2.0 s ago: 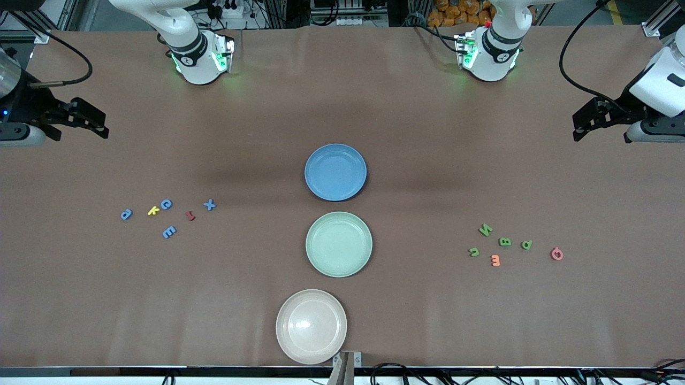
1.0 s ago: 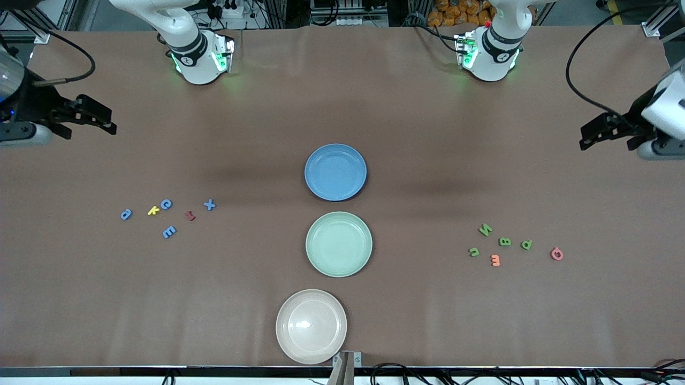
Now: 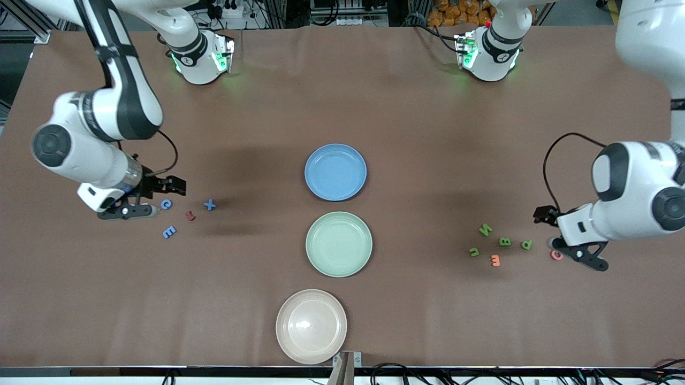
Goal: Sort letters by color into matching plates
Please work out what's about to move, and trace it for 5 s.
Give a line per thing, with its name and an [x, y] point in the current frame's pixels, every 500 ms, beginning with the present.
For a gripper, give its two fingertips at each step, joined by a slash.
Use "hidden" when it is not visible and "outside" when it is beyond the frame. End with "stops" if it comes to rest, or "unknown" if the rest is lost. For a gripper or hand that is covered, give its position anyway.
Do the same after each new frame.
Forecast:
robot's left gripper: [537, 220]/[568, 235] [516, 243]/[543, 261] [517, 245]/[541, 265] [518, 244]/[541, 264] [516, 244]/[542, 261] [519, 243]/[544, 259] [525, 247]/[536, 254] [522, 249]/[530, 254] [488, 259]/[497, 262] [426, 262]/[435, 263] [372, 244]/[381, 244]
robot's right gripper: [151, 195]/[182, 192] [164, 207]/[191, 201] [153, 212]/[174, 195] [156, 216]/[168, 198] [160, 215]/[169, 199] [162, 213]/[170, 198] [161, 212]/[165, 203] [174, 210]/[180, 200] [221, 199]/[229, 191] [277, 178]/[286, 172] [311, 167]/[320, 163]

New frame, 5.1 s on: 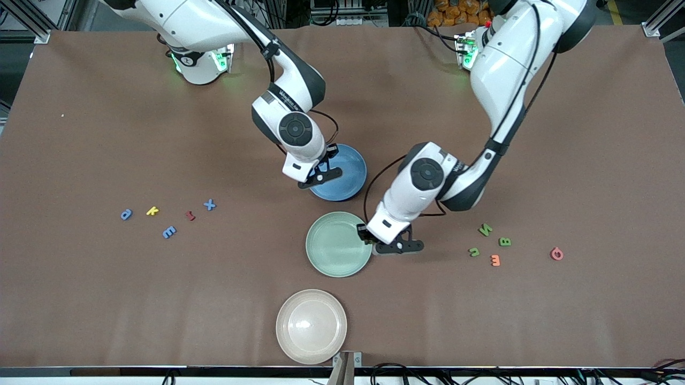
robot's left gripper: [365, 242]/[374, 241] [349, 235]/[358, 234] [365, 247]/[389, 240] [436, 258]/[464, 249] [463, 265]/[489, 252] [465, 262]/[491, 250] [459, 258]/[483, 245] [463, 257]/[479, 248] [467, 259]/[475, 254] [425, 256]/[434, 252] [346, 239]/[355, 236]
robot's right gripper: [314, 163]/[323, 160] [308, 164]/[332, 158] [255, 171]/[284, 166] [173, 188]/[204, 185] [129, 205]/[161, 199] [116, 224]/[142, 207] [118, 227]/[139, 208] [113, 226]/[133, 207] [116, 221]/[132, 206] [120, 219]/[132, 207] [121, 215]/[129, 207]

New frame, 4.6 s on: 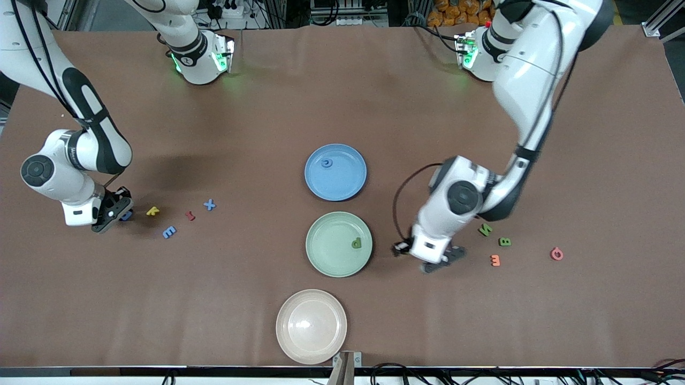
small rounded blue letter: [126, 214] hidden hidden hidden hidden hidden hidden hidden hidden [342, 157] [342, 157]
green letter N: [485, 230] [485, 230] [485, 230] [485, 230] [485, 230] [485, 230] hidden [485, 230] [485, 230] [485, 232] [465, 237]
robot's left gripper: [402, 252]/[411, 248] [340, 237]/[349, 234] [357, 249]/[383, 240] [436, 257]/[461, 243] [471, 234]/[494, 218] [472, 228]/[491, 211] [485, 234]/[502, 215] [480, 238]/[496, 218] [482, 239]/[494, 224] [484, 237]/[492, 230] [475, 250]/[481, 243]
robot's right gripper: [120, 218]/[129, 209] [123, 214]/[131, 206] [141, 216]/[149, 209] [191, 211]/[201, 206] [251, 194]/[262, 192] [302, 177]/[313, 177] [331, 162]/[341, 164] [332, 156]/[347, 159] [297, 170]/[324, 177] [199, 211]/[230, 209] [179, 229]/[204, 219]

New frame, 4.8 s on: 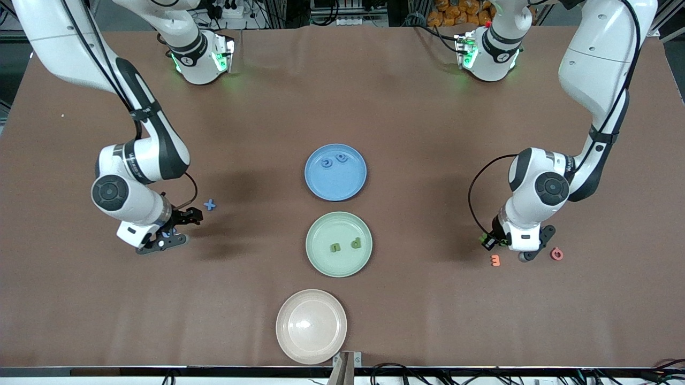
green letter N: [486, 237] [428, 237] [373, 235] [349, 231] [351, 240] stops
robot's left gripper: [485, 245]/[490, 239] [440, 254]/[446, 247] [369, 245]/[376, 240] [343, 239]/[352, 234] [369, 259]/[391, 245] [462, 279]/[484, 263] [497, 264]/[524, 253] [492, 241]/[520, 237] [497, 241]/[525, 238] [495, 243]/[523, 241] [495, 243]/[516, 242]
robot's right gripper: [169, 229]/[197, 222] [196, 221]/[215, 208] [206, 213]/[223, 200] [205, 212]/[218, 202] [206, 210]/[213, 204] [221, 207]/[228, 203] [265, 195]/[273, 192] [318, 184]/[326, 182] [337, 168]/[345, 167] [333, 167]/[348, 165] [304, 181]/[320, 180]

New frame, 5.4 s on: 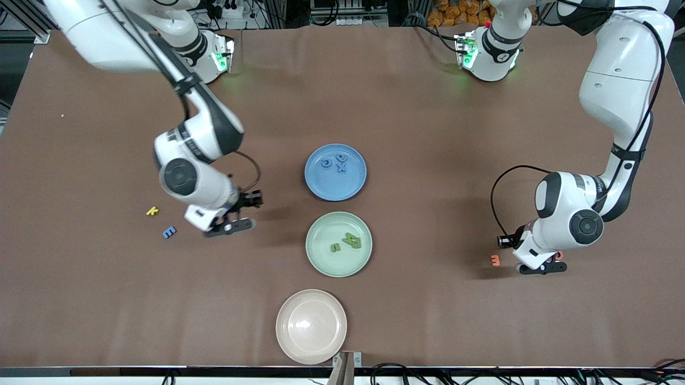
robot's left gripper: [502, 244]/[512, 243] [491, 250]/[501, 248] [430, 247]/[440, 244] [356, 240]/[365, 237] [350, 246]/[367, 240] [423, 251]/[451, 244] [469, 222]/[496, 214] [507, 201]/[541, 198] [577, 199]/[617, 196] [595, 184]/[636, 180] [590, 151]/[633, 147]
robot's right gripper: [241, 208]/[258, 204] [161, 233]/[177, 224] [150, 243]/[165, 232] [155, 244]/[170, 233] [158, 244]/[174, 232] [160, 243]/[175, 231] [160, 243]/[176, 230] [160, 242]/[176, 229] [159, 241]/[174, 228] [156, 227]/[171, 214] [162, 227]/[175, 214]

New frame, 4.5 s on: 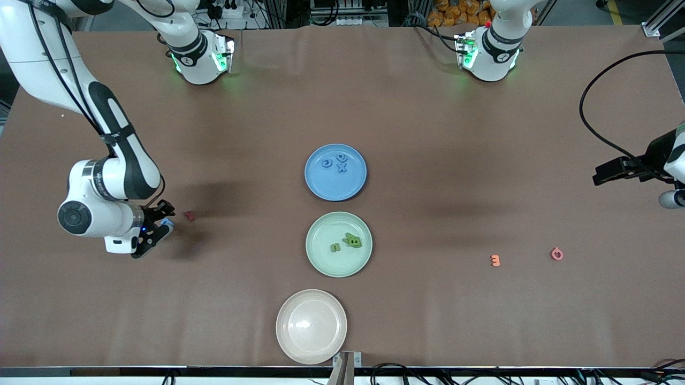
blue letter E: [164, 224] hidden hidden hidden hidden [320, 178] stops
robot's left gripper: [596, 182]/[637, 178] [590, 149]/[633, 145] [599, 151]/[643, 146] stops
robot's right gripper: [157, 226]/[172, 213] [162, 227]/[175, 214] [164, 225]/[170, 219] [160, 221]/[166, 215] [225, 206]/[233, 203] [305, 177]/[313, 175] [321, 167]/[334, 166] [277, 171]/[310, 171] [184, 147]/[226, 147] [70, 145]/[112, 147] [61, 151]/[104, 147]

